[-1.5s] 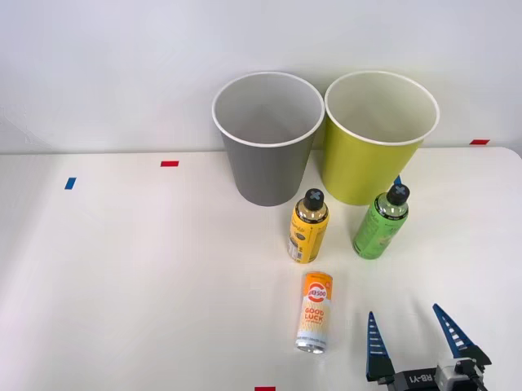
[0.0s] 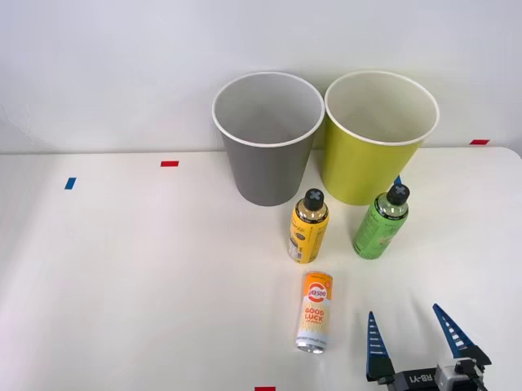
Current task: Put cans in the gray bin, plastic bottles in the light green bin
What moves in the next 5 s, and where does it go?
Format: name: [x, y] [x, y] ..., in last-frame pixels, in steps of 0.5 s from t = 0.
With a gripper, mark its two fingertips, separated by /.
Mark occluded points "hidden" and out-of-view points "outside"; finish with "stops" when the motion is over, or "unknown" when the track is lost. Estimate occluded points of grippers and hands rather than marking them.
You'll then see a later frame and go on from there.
robot's right gripper: [374, 315]/[434, 308] [374, 315]/[434, 308] [374, 315]/[434, 308] [371, 320]/[429, 313] [379, 280]/[439, 278] [382, 258]/[439, 259] [366, 234]/[420, 233] [352, 211]/[404, 208] [349, 207]/[401, 204] [353, 207]/[392, 205] [363, 206]/[375, 205]

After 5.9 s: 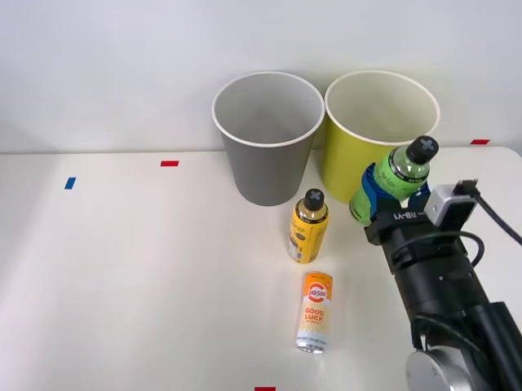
green plastic bottle: [391, 182] [394, 134] [397, 86] [396, 54] [379, 87] [362, 119] [349, 142] stops
robot's right gripper: [379, 164]/[394, 163] [405, 80]/[419, 81] [406, 46]/[420, 48] [389, 29]/[402, 30] [380, 27]/[410, 29] [367, 19]/[417, 27] [378, 22]/[430, 30] [425, 80]/[477, 94] [436, 176]/[486, 192] [439, 217]/[492, 230] [436, 257]/[494, 269]

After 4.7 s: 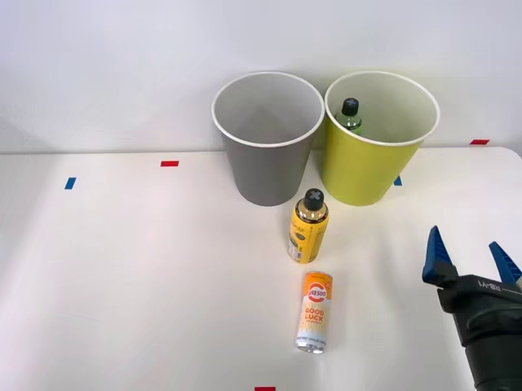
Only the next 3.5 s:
robot's right gripper: [438, 231]/[492, 245] [431, 266]/[488, 278] [407, 287]/[461, 293] [405, 307]/[461, 310] [381, 323]/[436, 322] [387, 328]/[444, 328] stops

